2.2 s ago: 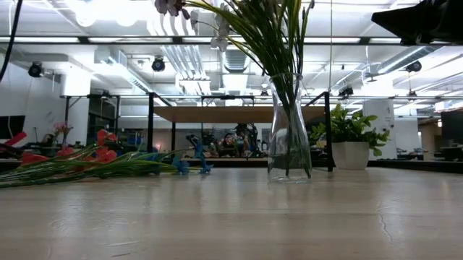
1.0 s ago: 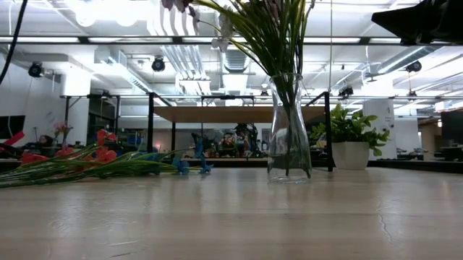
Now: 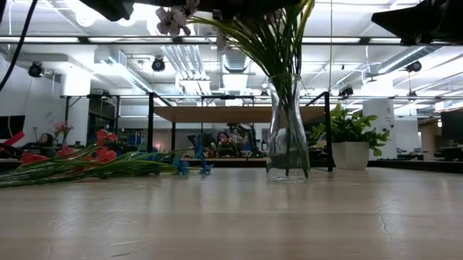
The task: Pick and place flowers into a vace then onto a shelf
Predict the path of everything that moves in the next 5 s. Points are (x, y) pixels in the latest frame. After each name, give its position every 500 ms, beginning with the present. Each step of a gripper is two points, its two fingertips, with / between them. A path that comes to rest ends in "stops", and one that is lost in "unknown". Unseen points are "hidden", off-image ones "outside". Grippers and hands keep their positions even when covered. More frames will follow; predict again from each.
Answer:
bunch of white and pink flowers: (265, 53) (266, 60) (268, 66) (268, 67) (266, 64) (260, 60) (263, 57) (265, 58) (260, 56) (261, 54) (262, 51)
robot's left gripper: outside (290, 22)/(290, 22) (287, 37)/(287, 37) (285, 46)/(285, 46) (277, 33)/(286, 27) (275, 23)/(285, 13) (282, 10)/outside (282, 15)/outside (276, 13)/outside (281, 4)/outside outside

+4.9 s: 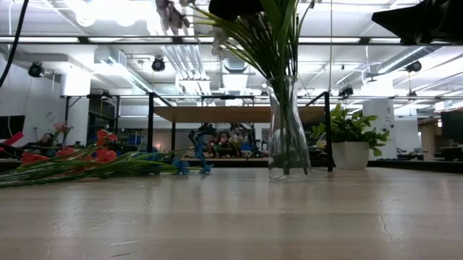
clear glass vase: (287, 130) (282, 130) (280, 130) (280, 130) (280, 130) (280, 130) (279, 130) (279, 130) stops
bunch of white and pink flowers: (263, 51) (261, 51) (261, 49) (261, 48) (263, 45) (263, 44) (259, 46) (256, 48) (254, 48) stops

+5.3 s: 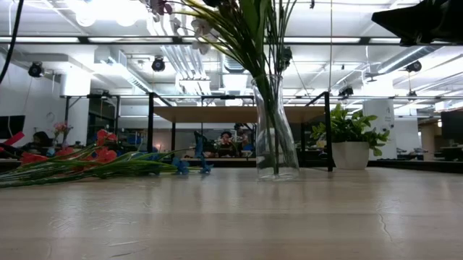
robot's left gripper: outside outside outside outside (276, 4)/outside (273, 13)/outside (268, 3)/outside outside (272, 8)/outside outside outside

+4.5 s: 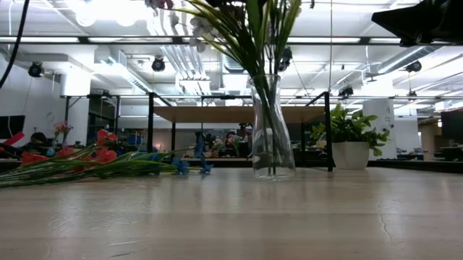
bunch of white and pink flowers: (253, 45) (258, 43) (263, 41) (263, 40) (265, 39) (267, 38) (269, 38) (267, 38) stops

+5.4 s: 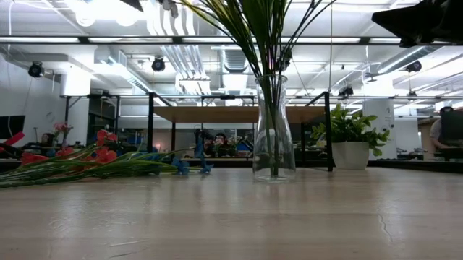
robot's left gripper: (145, 11)/(162, 1) (130, 56)/(149, 50) (127, 46)/(146, 37) (125, 40)/(143, 29) (125, 41)/(143, 30) (125, 41)/(143, 30) (129, 38)/(146, 29) (152, 28)/(158, 16) (129, 17)/(128, 16) (112, 29)/(112, 29) (110, 33)/(110, 33)
robot's right gripper: (371, 17)/(371, 17) (371, 19)/(371, 19) (362, 43)/(354, 53) (349, 62)/(339, 76) (333, 76)/(324, 90) (293, 91)/(289, 101) (267, 102)/(271, 108) (267, 85)/(270, 94) (267, 78)/(269, 88) (265, 75)/(267, 85) (265, 92)/(268, 100)

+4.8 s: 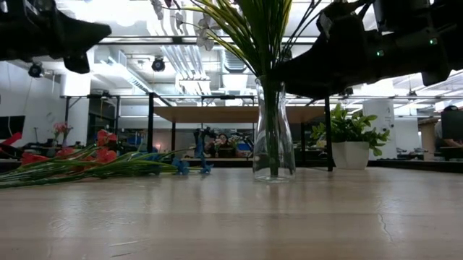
clear glass vase: (273, 130) (273, 130) (273, 130) (273, 130) (273, 128) (274, 119) (275, 113) (281, 122) (283, 127) (280, 127) (276, 128)
bunch of white and pink flowers: (259, 42) (259, 42) (260, 43) (260, 43) (260, 39) (267, 30) (275, 25) (281, 32) (283, 36) (281, 36) (277, 37)
robot's right gripper: (265, 76)/(267, 86) (263, 98)/(267, 107) (258, 109)/(264, 116) (259, 110)/(262, 113) (259, 106)/(259, 109) (264, 94)/(255, 101) (273, 84)/(257, 89) (283, 99)/(263, 103) (281, 100)/(260, 105) (276, 103)/(252, 111) (276, 86)/(250, 101)

